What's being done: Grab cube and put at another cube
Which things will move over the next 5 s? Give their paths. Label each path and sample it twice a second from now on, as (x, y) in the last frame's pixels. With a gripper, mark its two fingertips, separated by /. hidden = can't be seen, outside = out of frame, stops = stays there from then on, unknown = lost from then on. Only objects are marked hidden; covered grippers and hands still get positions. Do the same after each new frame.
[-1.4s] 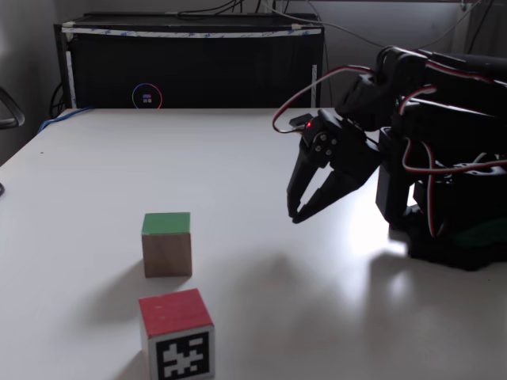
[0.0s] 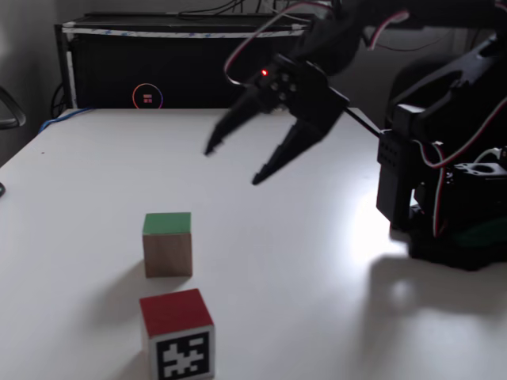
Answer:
wooden cube with green top: (167, 245) (167, 245) (167, 245) (167, 245) (167, 237) (170, 210) (194, 237) (185, 270) (180, 275) (175, 281) (176, 283)
gripper: (251, 186)/(211, 164) (233, 198)/(160, 183) (210, 220)/(136, 212) (201, 253)/(132, 252) (190, 250)/(149, 248) (181, 216)/(134, 205) (220, 254)/(164, 248) (214, 285)/(156, 284) (205, 293)/(146, 292) (201, 303)/(129, 305) (216, 303)/(131, 308)

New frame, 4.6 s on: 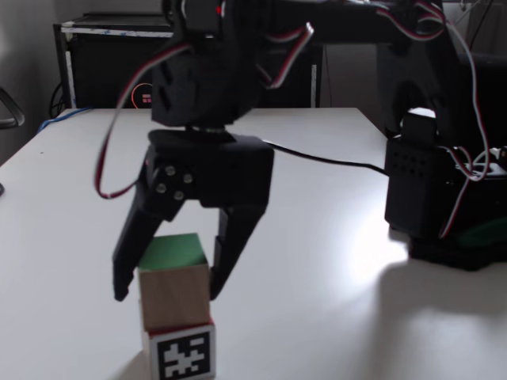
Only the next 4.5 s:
gripper: (206, 303)/(128, 307) (215, 298)/(127, 303) (220, 250)/(119, 251) (209, 147)/(172, 123) (252, 187)/(248, 184) (278, 230)/(277, 230) (304, 237)/(304, 237) (301, 232)/(300, 232) stops

